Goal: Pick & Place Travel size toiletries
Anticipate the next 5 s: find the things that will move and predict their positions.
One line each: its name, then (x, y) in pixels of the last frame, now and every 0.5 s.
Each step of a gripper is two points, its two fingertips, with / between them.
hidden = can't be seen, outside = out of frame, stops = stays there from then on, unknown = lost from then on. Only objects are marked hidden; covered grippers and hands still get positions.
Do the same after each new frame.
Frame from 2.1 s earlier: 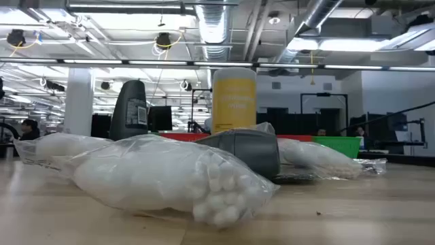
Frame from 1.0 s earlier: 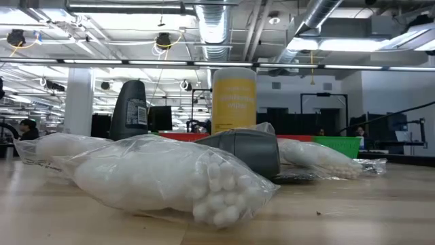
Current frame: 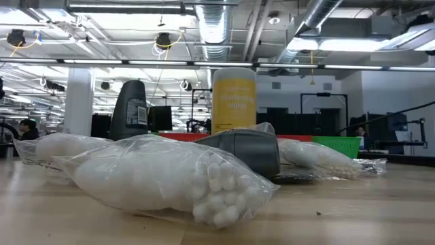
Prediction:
dark grey deodorant bottle: (128, 124) (128, 124) (128, 124) (128, 124) (128, 124) (128, 124) (128, 124) (130, 122) (138, 114) (166, 100) (180, 97)
robot's left gripper: outside outside outside (162, 22)/(153, 5) (152, 72)/(137, 45) (152, 96)/(139, 73) (148, 125)/(135, 108) (147, 137)/(136, 128) (153, 130)/(145, 123) (179, 95)/(183, 87) (183, 95)/(190, 90)
robot's right gripper: outside outside outside (321, 3)/(321, 3) (320, 6)/(320, 6) (320, 6)/(320, 6) (320, 6)/(320, 6) (320, 6)/(320, 6) (320, 6)/(320, 6) (319, 6)/(319, 6) (308, 18)/(308, 18)

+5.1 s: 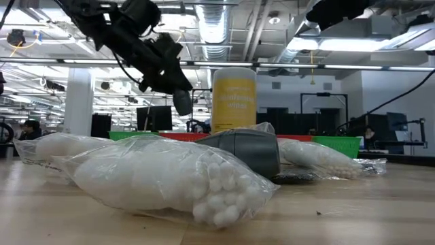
dark grey deodorant bottle: (181, 97) (190, 124) (190, 134) hidden hidden hidden hidden hidden hidden hidden hidden
clear bag of cotton balls: (243, 144) (243, 144) (243, 144) (243, 144) (243, 144) (243, 144) (243, 144) (242, 146) (231, 116) (202, 114) (174, 112)
robot's left gripper: (184, 97)/(191, 93) (192, 119)/(200, 117) (188, 129)/(198, 128) (186, 128)/(199, 127) (208, 129)/(217, 122) (212, 124)/(221, 120) (218, 149)/(226, 145) (224, 146)/(224, 145) (211, 114)/(211, 114) (167, 78)/(168, 78) (151, 92)/(152, 92)

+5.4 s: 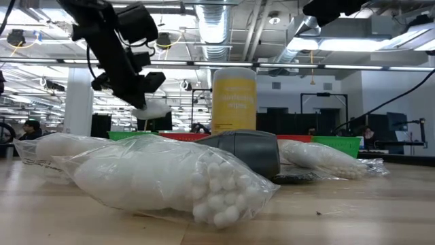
clear bag of cotton balls: (151, 110) (150, 115) (150, 120) hidden hidden hidden hidden hidden hidden hidden hidden
clear bag of cotton balls: (68, 155) (68, 155) (68, 155) (68, 155) (68, 155) (68, 155) (68, 155) (68, 155) (68, 155) (67, 154) (88, 143)
robot's left gripper: (145, 109)/(145, 109) (143, 119)/(143, 119) (142, 122)/(144, 122) (138, 122)/(147, 121) (139, 121)/(152, 120) (162, 104)/(168, 94) (138, 93)/(136, 72) (108, 117)/(106, 92) (94, 147)/(94, 125) (81, 160)/(81, 140) (83, 150)/(83, 150)
robot's right gripper: (303, 11)/(303, 11) (303, 11)/(303, 11) (303, 11)/(303, 11) (303, 11)/(303, 11) (303, 11)/(303, 11) (303, 11)/(303, 11) (294, 33)/(294, 33) (300, 39)/(300, 39) (319, 43)/(319, 43) (323, 49)/(323, 49) (320, 46)/(320, 46)

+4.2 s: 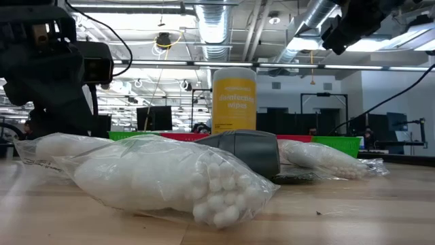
clear bag of cotton balls: (68, 155) (66, 154) (103, 136) (136, 117) (148, 104) (147, 113) (142, 120) (142, 128) (143, 133) (140, 134) (138, 135)
robot's left gripper: (93, 152)/(93, 131) (79, 164)/(78, 151) (90, 144)/(90, 144) (122, 85)/(122, 85) (134, 84)/(134, 84) (135, 95)/(135, 95) (129, 101)/(129, 101) (142, 117)/(142, 117) (139, 124)/(140, 124) (140, 120)/(145, 121) (153, 95)/(157, 88)

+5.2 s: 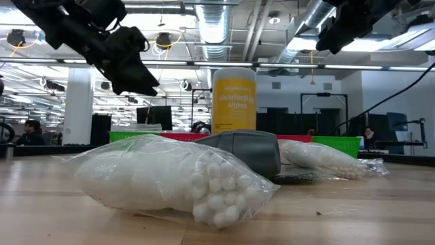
small flat clear plastic packet: hidden hidden hidden hidden hidden hidden hidden hidden (236, 87) (239, 55) (245, 18)
robot's left gripper: (156, 95)/(158, 87) (173, 103)/(174, 96) (186, 127)/(189, 122) (201, 138)/(205, 136) (206, 155)/(210, 157) (206, 159)/(210, 161) (207, 160)/(209, 162) (208, 157)/(208, 157) (218, 86)/(219, 85) (221, 61)/(222, 59) (231, 28)/(232, 27)
robot's right gripper: (316, 49)/(316, 49) (316, 49)/(316, 49) (316, 49)/(316, 49) (316, 49)/(316, 49) (316, 49)/(316, 49) (316, 49)/(316, 49) (316, 49)/(316, 49) (316, 49)/(316, 49) (313, 45)/(313, 45) (298, 15)/(295, 19) (293, 1)/(285, 16)

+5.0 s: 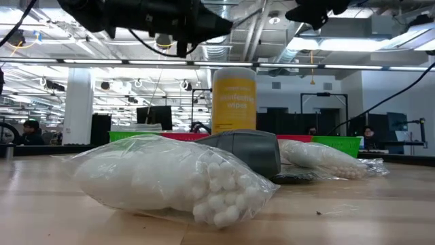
small flat clear plastic packet: (245, 18) (257, 13) (271, 18) (273, 18) (273, 18) (274, 20) (280, 52) (282, 103) (279, 128) (279, 136) hidden
robot's left gripper: (231, 28)/(232, 27) (249, 32)/(250, 30) (263, 35)/(264, 32) (264, 31)/(266, 29) (264, 31)/(265, 29) (263, 34)/(267, 27) (251, 41)/(254, 35) (253, 30)/(256, 23) (254, 27)/(257, 20) (254, 28)/(257, 21) (252, 35)/(255, 28)
robot's right gripper: (293, 1)/(285, 16) (281, 4)/(274, 17) (279, 9)/(273, 21) (278, 9)/(273, 20) (278, 15)/(276, 18) (277, 14)/(276, 17) (290, 40)/(290, 43) (284, 96)/(285, 96) (279, 123)/(280, 123) (272, 125)/(276, 126) (279, 110)/(282, 113)

